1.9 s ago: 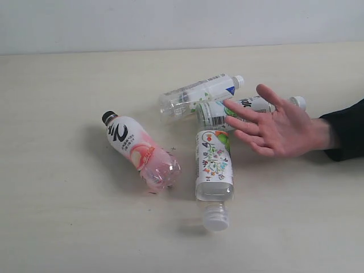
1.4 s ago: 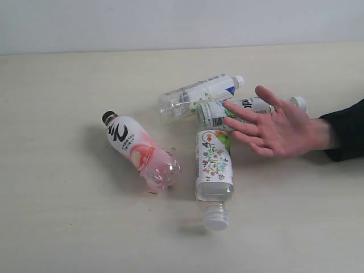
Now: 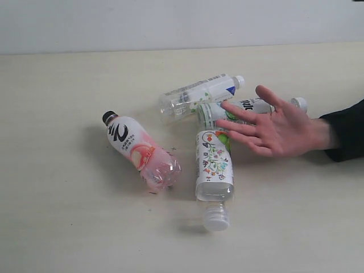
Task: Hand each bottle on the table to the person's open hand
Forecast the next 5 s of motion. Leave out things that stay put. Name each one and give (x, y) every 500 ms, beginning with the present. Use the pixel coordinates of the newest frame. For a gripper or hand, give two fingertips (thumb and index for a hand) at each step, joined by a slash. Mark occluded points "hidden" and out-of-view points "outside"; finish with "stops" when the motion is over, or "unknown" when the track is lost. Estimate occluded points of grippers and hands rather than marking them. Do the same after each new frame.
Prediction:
pink peach drink bottle: (142, 151) (142, 151) (142, 151) (142, 151) (142, 151) (141, 148) (135, 132) (129, 115) (241, 93) (281, 111) (279, 121)
person's hand: (258, 88)/(221, 104) (259, 87)/(219, 116) (259, 86)/(219, 121) (259, 86)/(219, 120) (259, 86)/(219, 120) (259, 86)/(219, 120) (259, 86)/(219, 119) (259, 86)/(218, 118) (260, 86)/(219, 114) (266, 87)/(220, 112) (271, 88)/(222, 111)
robot's right gripper: outside (226, 73)/(236, 67) (174, 102)/(194, 91) (141, 122)/(168, 100) (127, 152)/(155, 123) (125, 166)/(152, 138) (133, 169)/(151, 150) (118, 130)/(139, 111) (228, 84)/(255, 72) (260, 120)/(288, 109) (259, 132)/(285, 122)

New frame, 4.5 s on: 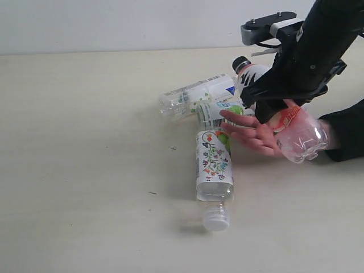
pink peach drink bottle: (281, 111) (279, 121) (280, 124) (282, 124) (280, 123) (306, 65) hidden hidden hidden hidden hidden
person's hand: (266, 87)/(220, 112) (271, 88)/(222, 111) (272, 88)/(222, 110) (272, 88)/(222, 110) (272, 87)/(222, 111) (298, 34)/(263, 47) outside outside outside outside (274, 60)/(230, 85)
robot's right gripper: (260, 120)/(288, 109) (259, 132)/(285, 122) (258, 133)/(287, 122) (251, 136)/(293, 121) (254, 110)/(299, 94) (299, 84)/(320, 78) outside outside outside outside outside

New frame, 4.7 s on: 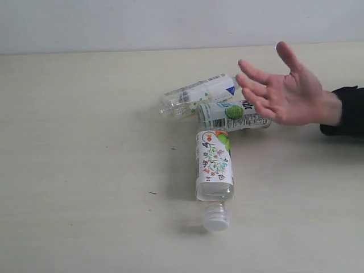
person's hand: (280, 43)/(239, 62) (271, 71)/(224, 101) (268, 72)/(223, 100) stops
robot's right gripper: outside outside (362, 125)/(362, 125) (350, 49)/(352, 47) (266, 25)/(266, 25) (208, 39)/(209, 39) (222, 102)/(244, 94) (213, 120)/(246, 115) (189, 150)/(230, 145) (188, 153)/(236, 147) (183, 164)/(229, 158)

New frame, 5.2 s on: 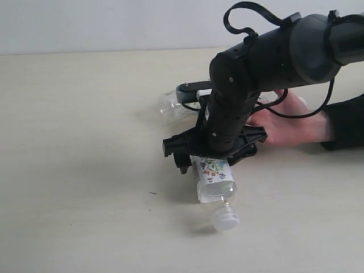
floral label bottle: (214, 177) (218, 179) (223, 160) (251, 135) (280, 111) (279, 116) (278, 119) (279, 111) (293, 83) hidden hidden
person's hand: (270, 73)/(224, 101) (270, 73)/(224, 101) (270, 73)/(224, 100) (272, 71)/(225, 95) (275, 68)/(226, 89) (276, 69)/(225, 97) (276, 69)/(225, 103) (277, 66)/(225, 105) (287, 44)/(235, 81) outside outside
robot's right gripper: (184, 170)/(229, 163) (196, 180)/(228, 170) (199, 165)/(231, 148) (282, 103)/(316, 90) (258, 114)/(286, 103) (256, 117)/(284, 107) (249, 119)/(289, 105) (270, 71)/(313, 56) outside outside outside

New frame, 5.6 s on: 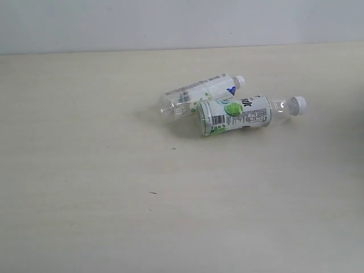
lime label bottle: (248, 113) (248, 112) (248, 114) (247, 113) (248, 114) (249, 114) (253, 120) (257, 130) (260, 139) (259, 137) (258, 135)
person's hand: outside outside outside outside (273, 0)/(232, 0) (258, 8)/(215, 16) (255, 6)/(211, 17) (251, 16)/(209, 26) (238, 40)/(197, 51) (237, 41)/(197, 52) (236, 42)/(197, 53)
robot's right gripper: outside outside outside outside outside outside outside outside outside outside (349, 99)/(349, 99)

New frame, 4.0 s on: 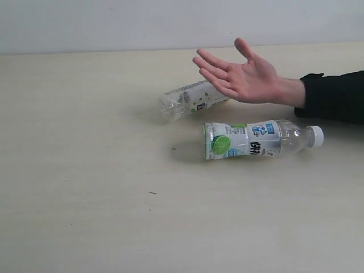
lime label bottle: (260, 139) (259, 137) (258, 135) (258, 135) (259, 137) (258, 134) (258, 133) (259, 137) (262, 142) (291, 131) (275, 84)
person's hand: (238, 40)/(197, 51) (237, 41)/(197, 52) (236, 42)/(197, 53) (236, 43)/(197, 53) (237, 43)/(198, 53) (237, 44)/(198, 54) (236, 45)/(198, 54) (236, 46)/(198, 55) (235, 47)/(198, 57) (235, 48)/(197, 59) (237, 54)/(197, 65)
robot's right gripper: outside outside (349, 99)/(349, 99) (305, 133)/(304, 126) (274, 89)/(275, 82) (264, 122)/(263, 108) (257, 153)/(251, 116) (251, 160)/(244, 123) (252, 160)/(246, 131) (277, 149)/(275, 119) (266, 74)/(292, 55)

